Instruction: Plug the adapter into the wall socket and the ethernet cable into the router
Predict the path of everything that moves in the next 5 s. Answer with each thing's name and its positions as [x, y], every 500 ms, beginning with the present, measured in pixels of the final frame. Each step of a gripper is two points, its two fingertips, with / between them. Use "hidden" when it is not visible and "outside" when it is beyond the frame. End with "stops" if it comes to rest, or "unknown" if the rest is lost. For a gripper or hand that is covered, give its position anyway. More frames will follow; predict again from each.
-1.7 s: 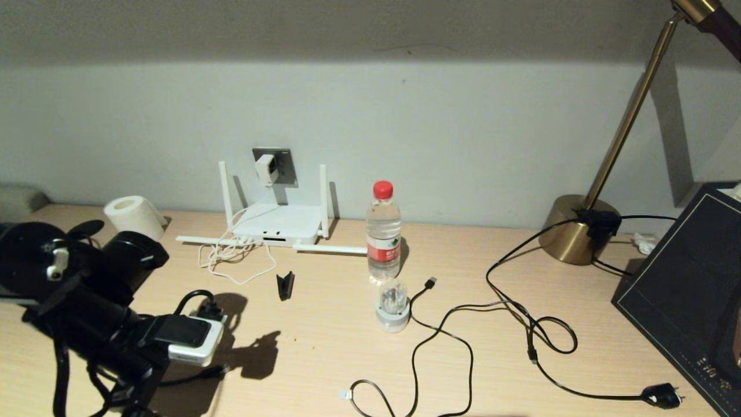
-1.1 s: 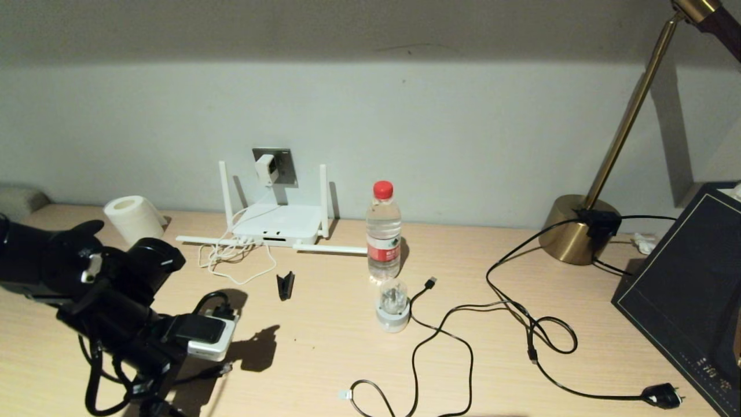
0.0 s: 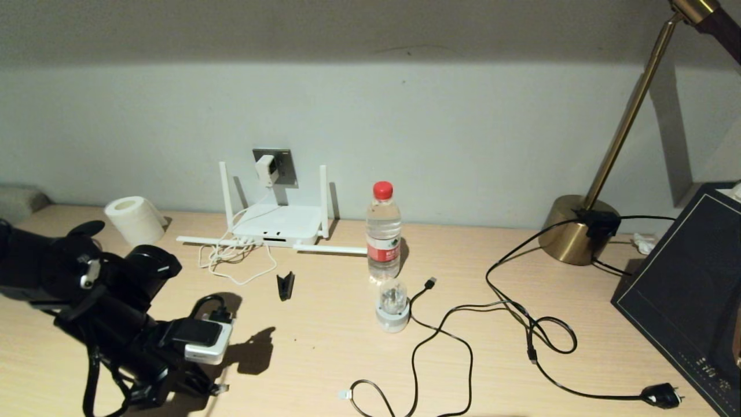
black ethernet cable: [191, 388] [180, 401] [188, 334] [196, 262] [230, 252] [266, 247] [304, 234] [330, 226] [353, 212] [388, 211] [411, 202]
robot's left gripper: [205, 388]/[204, 391] [199, 398]/[197, 402] [192, 344]/[192, 348] [217, 254]/[217, 257] [261, 239]/[261, 242] [271, 244]/[271, 247] [307, 220]/[307, 224] [326, 219]/[326, 223] [346, 207]/[346, 211] [380, 205]/[380, 209] [398, 197]/[398, 201]
robot's right gripper: outside outside outside outside outside outside [678, 242]/[678, 242] [531, 241]/[534, 240] [457, 244]/[471, 231] [419, 235]/[447, 222] [410, 223]/[443, 212]

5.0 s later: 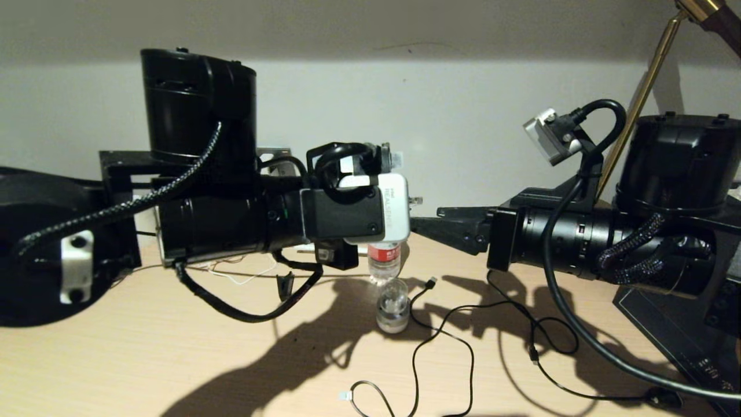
black ethernet cable: [411, 202] hidden hidden hidden hidden hidden hidden hidden hidden [388, 205] [379, 197]
robot's left gripper: [398, 197]/[398, 201] [402, 199]/[402, 203] [402, 200]/[402, 205] [406, 201]/[406, 206] [413, 206]/[413, 210] [424, 212]/[424, 217] [428, 205]/[428, 210] [428, 204]/[429, 208] [434, 171]/[437, 228] [378, 171]/[385, 253] [369, 119]/[388, 216]
robot's right gripper: [410, 223]/[443, 212] [408, 214]/[443, 205] [405, 207]/[441, 199] [407, 205]/[436, 198] [419, 199]/[422, 199] [419, 205]/[422, 204] [418, 205]/[421, 204] [418, 205]/[421, 205] [418, 207]/[421, 206] [433, 194]/[437, 195] [445, 175]/[447, 180]

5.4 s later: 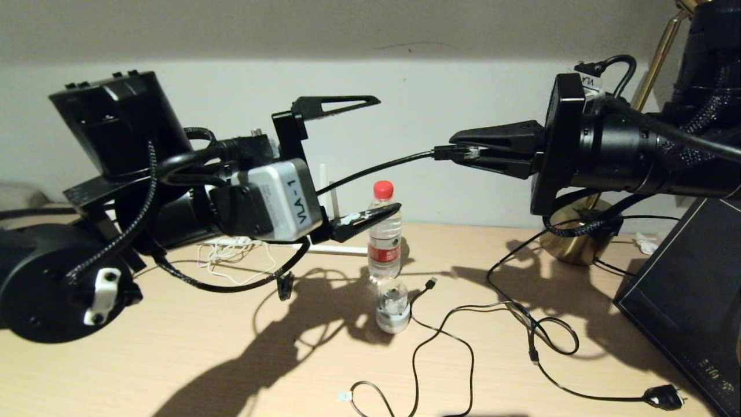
black ethernet cable: [373, 170] [384, 164] [383, 150] [382, 137] [385, 140] [388, 145] stops
robot's left gripper: [380, 105]/[398, 209] [400, 85]/[417, 202] [412, 64]/[430, 186] [420, 78]/[436, 197] [418, 72]/[437, 192] [425, 79]/[441, 192] [442, 139]/[443, 150] [442, 144]/[442, 147] [433, 98]/[445, 169] [427, 99]/[439, 171] [432, 135]/[433, 141]
robot's right gripper: [455, 144]/[455, 152] [466, 136]/[466, 145] [454, 126]/[454, 134] [442, 115]/[442, 125] [442, 121]/[442, 130] [440, 126]/[440, 136] stops

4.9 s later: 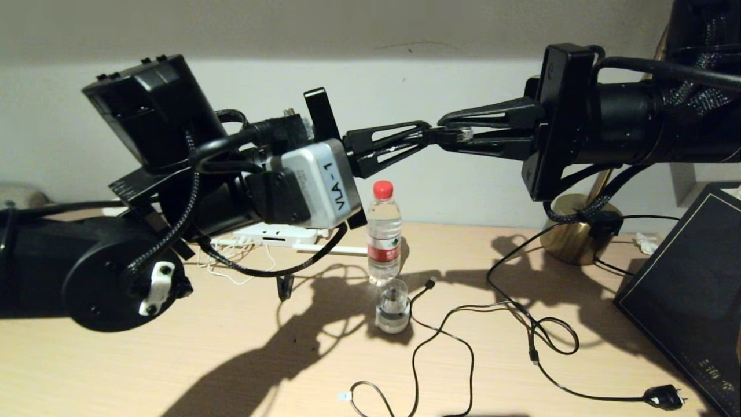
black ethernet cable: [391, 146] [392, 147] [396, 151] [354, 170] [311, 190] [287, 208] [322, 165] [374, 149] [391, 145] [393, 144] [398, 147]
robot's left gripper: [432, 134]/[433, 140] [432, 136]/[433, 142] [433, 143]/[434, 149] [400, 183]/[402, 189] [324, 178]/[326, 181] [305, 218]/[307, 220] [343, 154]/[346, 161] [408, 133]/[409, 139] stops
robot's right gripper: [442, 128]/[442, 138] [442, 129]/[442, 139] [441, 126]/[441, 150] [450, 100]/[452, 169] [510, 159]/[543, 193] [613, 255]/[661, 255] [633, 102]/[593, 229] [504, 85]/[503, 206] [449, 77]/[461, 188] [429, 88]/[445, 193] [430, 109]/[442, 182]

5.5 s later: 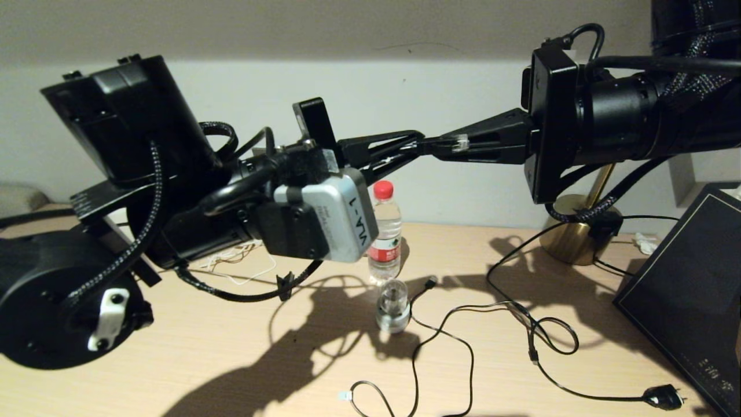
black ethernet cable: [403, 151] [399, 153] [398, 143] [401, 143] [404, 143] [409, 144] [416, 149] [418, 152] [417, 155] [413, 148] [414, 137]
robot's left gripper: [423, 141]/[424, 147] [419, 144]/[419, 150] [416, 132]/[417, 138] [418, 133]/[419, 139] [430, 132]/[431, 138] [434, 137]/[434, 143] [441, 140]/[441, 146] [441, 141]/[442, 148] [446, 142]/[446, 148] [442, 101]/[451, 175] [457, 46]/[473, 174]
robot's right gripper: [437, 148]/[438, 150] [441, 148]/[441, 150] [453, 102]/[459, 166] [457, 104]/[462, 165] [456, 139]/[456, 142] [451, 131]/[456, 168] [449, 99]/[458, 183] [453, 143]/[454, 149] [453, 142]/[454, 153] [462, 134]/[463, 145] [490, 114]/[489, 127]

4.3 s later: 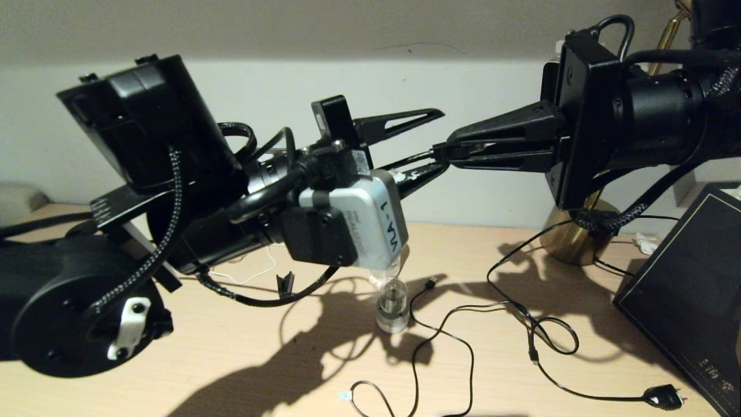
black ethernet cable: [417, 158] [410, 138] [419, 137] [406, 139] [407, 142] [405, 143] [406, 143] [410, 142] [413, 144] [399, 151] [350, 162]
robot's left gripper: [444, 119]/[449, 163] [449, 85]/[460, 188] [464, 24]/[479, 167] [456, 35]/[471, 178] [446, 52]/[462, 187] [442, 55]/[459, 189] [444, 79]/[457, 166] [454, 130]/[455, 135] [455, 132]/[456, 137] [448, 155]/[449, 160] [359, 163]/[360, 166]
robot's right gripper: [454, 143]/[455, 154] [484, 113]/[483, 126] [481, 114]/[481, 126] [460, 118]/[460, 130] [461, 122]/[461, 134] [462, 121]/[462, 133] [461, 124]/[461, 136] [459, 125]/[459, 137] [457, 131]/[458, 145] [454, 106]/[460, 177] [521, 90]/[518, 178]

